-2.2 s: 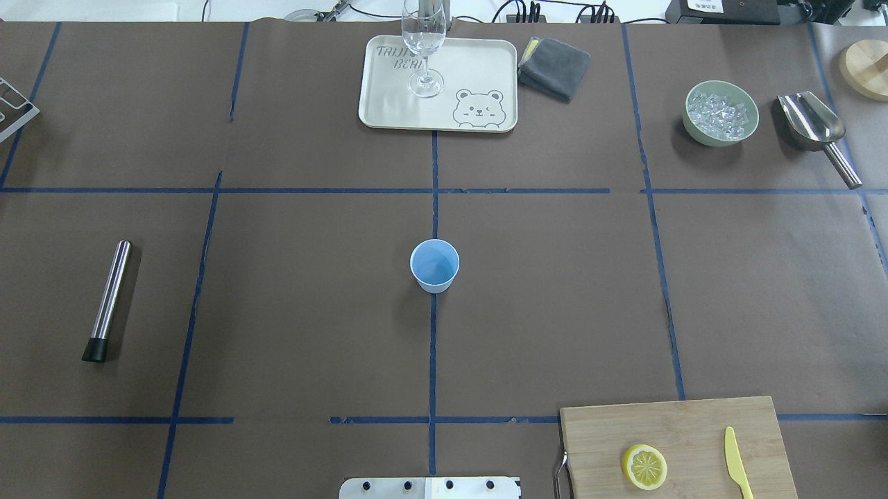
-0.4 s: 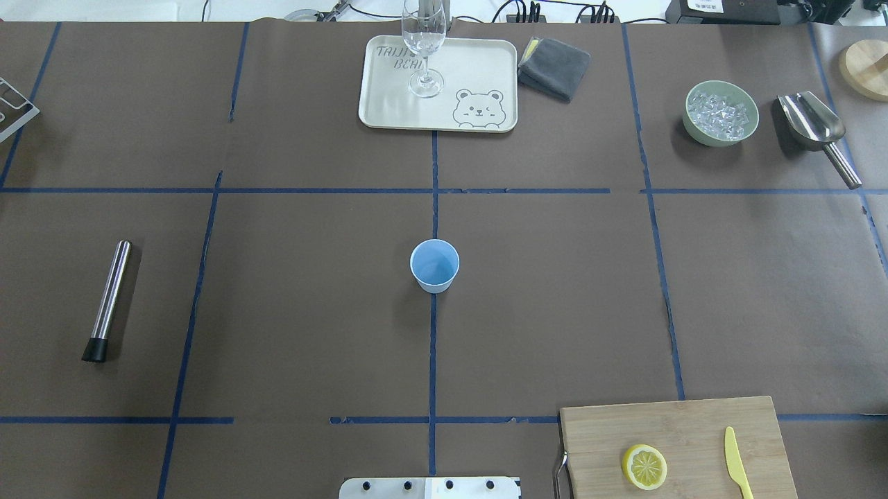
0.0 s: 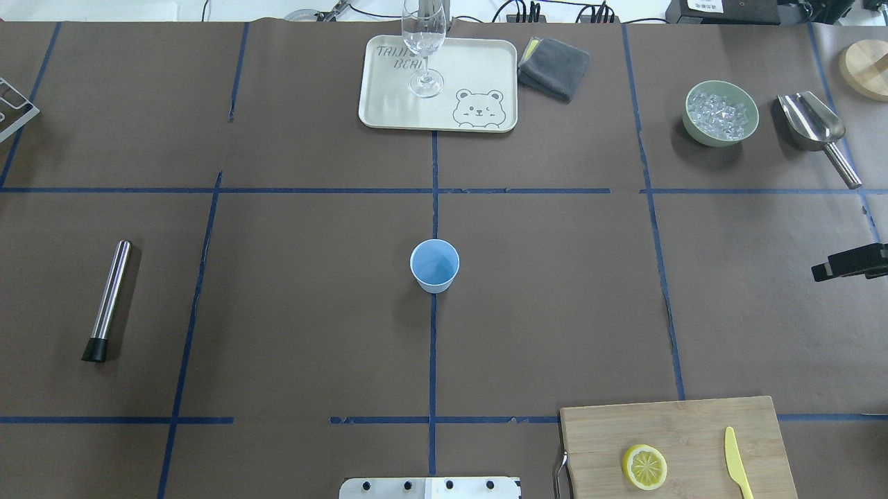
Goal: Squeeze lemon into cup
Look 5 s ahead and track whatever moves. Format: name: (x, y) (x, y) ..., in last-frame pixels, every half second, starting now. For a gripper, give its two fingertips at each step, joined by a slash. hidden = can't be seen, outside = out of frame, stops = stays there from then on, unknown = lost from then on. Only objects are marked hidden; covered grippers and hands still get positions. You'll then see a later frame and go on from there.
lemon slice: (645, 469) (645, 469) (645, 469) (645, 469) (645, 469) (645, 469) (645, 469) (645, 468) (644, 464) (643, 461) (641, 450)
robot's right gripper: (815, 278)/(863, 275) (720, 339)/(773, 338) (662, 410)/(718, 409) (631, 452)/(689, 452) (615, 458)/(674, 458) (620, 460)/(678, 460) (623, 465)/(675, 465) (623, 470)/(672, 471) (626, 469)/(664, 470) (631, 467)/(663, 468) (631, 456)/(659, 457)

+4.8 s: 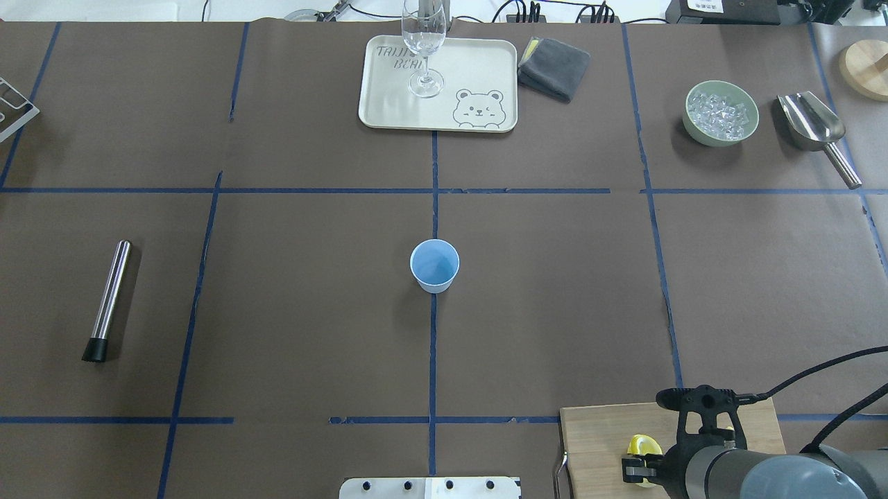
lemon slice: (645, 456) (646, 444) (635, 429) (605, 403) (574, 377) (510, 307) (447, 263) (426, 257) (426, 258) (430, 266) (434, 273)
lemon slice: (642, 456) (641, 444) (626, 427) (584, 400) (542, 373) (482, 400) (470, 406) stops
robot's right gripper: (632, 462)/(660, 463) (633, 449)/(657, 450) (633, 439)/(657, 440) (613, 415)/(635, 417) (565, 381)/(587, 384) (500, 311)/(523, 317) (444, 262)/(466, 270) (419, 254)/(440, 261) (419, 254)/(442, 262) (413, 251)/(455, 267) (409, 249)/(459, 268)

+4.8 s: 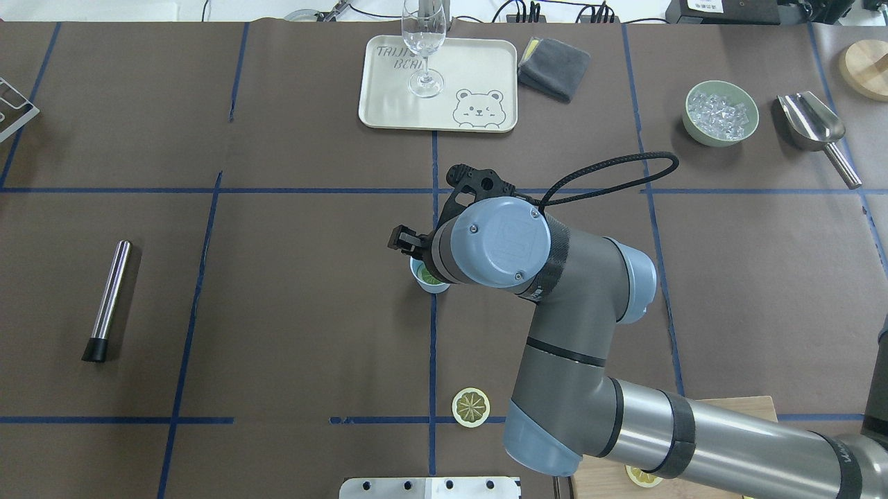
steel muddler with black tip: (108, 302) (108, 302) (108, 302) (108, 302) (108, 302) (108, 302) (108, 302) (111, 299) (169, 269) (259, 223) (348, 177)
robot's left gripper: outside outside outside/(50, 226) (67, 251)/(116, 255) (88, 261)/(133, 266) (98, 264)/(138, 269) (104, 267)/(139, 271) (119, 269)/(134, 271) (155, 241)/(170, 243) (274, 171)/(289, 175) (361, 131)/(377, 140)
robot's right gripper: (410, 250)/(459, 268) (417, 249)/(469, 269) (488, 247)/(542, 263) (589, 241)/(645, 248) (623, 239)/(679, 242) (625, 239)/(681, 242) (625, 239)/(681, 243) (624, 239)/(680, 243) (626, 236)/(681, 240) (629, 229)/(685, 234) (635, 222)/(691, 228)

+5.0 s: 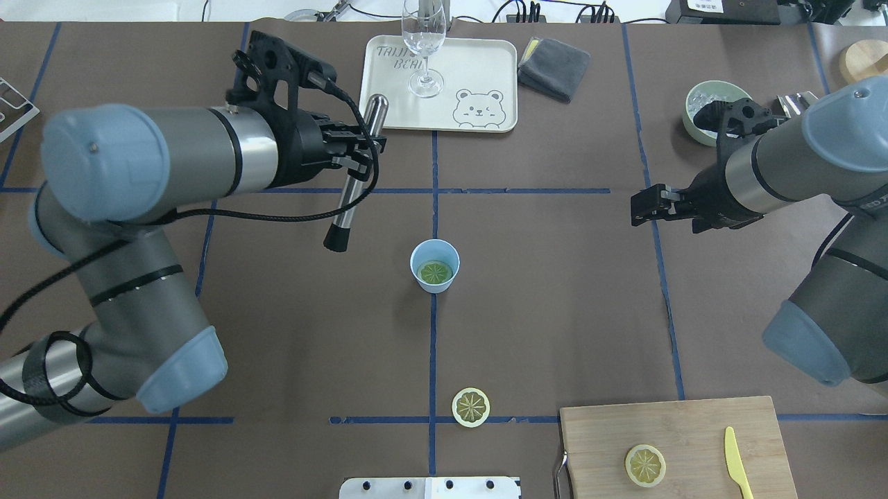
steel muddler with black tip: (357, 173) (387, 174) (418, 174) (438, 193) (442, 210) (441, 215) (440, 221) (440, 226) (441, 230) (447, 219) (446, 186)
robot's left gripper: (367, 131)/(383, 140) (411, 118)/(428, 128) (430, 125)/(448, 132) (438, 159)/(456, 167) (444, 175)/(461, 183) (442, 181)/(459, 188) (441, 186)/(457, 193) (441, 193)/(457, 201) (441, 198)/(457, 206) (452, 189)/(468, 198) (453, 143)/(472, 154)

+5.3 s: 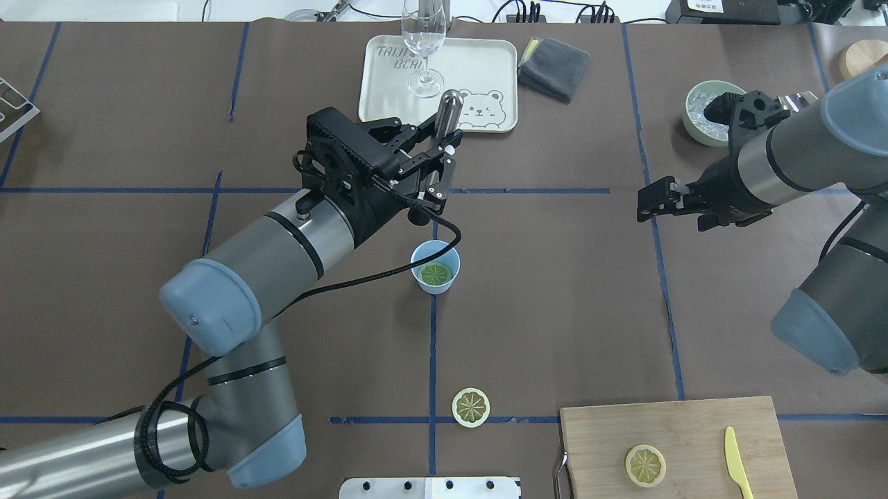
steel muddler with black tip: (436, 158) (324, 189) (212, 221) (100, 252) (101, 264) (103, 276) (104, 285) stops
robot's left gripper: (440, 119)/(457, 132) (371, 130)/(384, 143) (222, 168)/(234, 177) (110, 218)/(126, 219) (90, 239)/(107, 238) (105, 249)/(121, 250) (111, 253)/(127, 255) (109, 256)/(125, 257) (109, 256)/(124, 258) (98, 254)/(132, 257) (88, 236)/(139, 243)

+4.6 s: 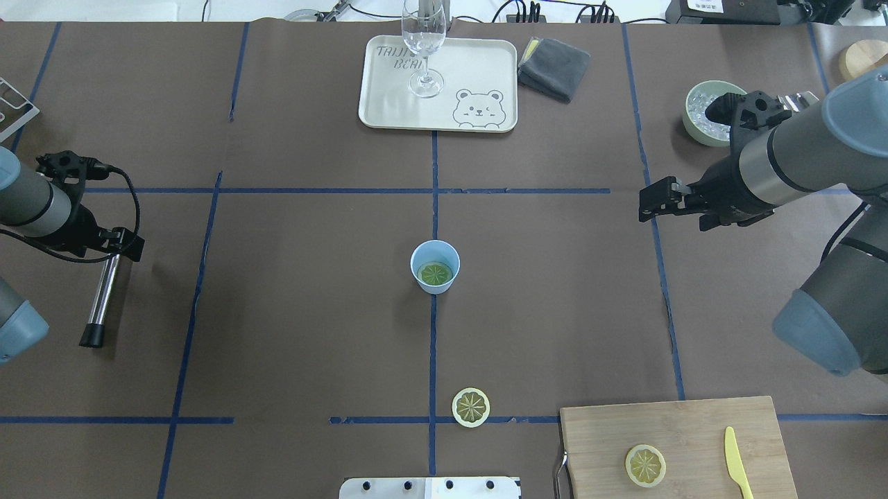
robot's left gripper: (91, 252)/(137, 256) (77, 219)/(129, 228) outside/(18, 189) outside outside outside outside outside outside outside outside
robot's right gripper: (643, 217)/(698, 225) (669, 208)/(725, 216) (772, 192)/(828, 193) outside outside outside outside outside outside outside outside

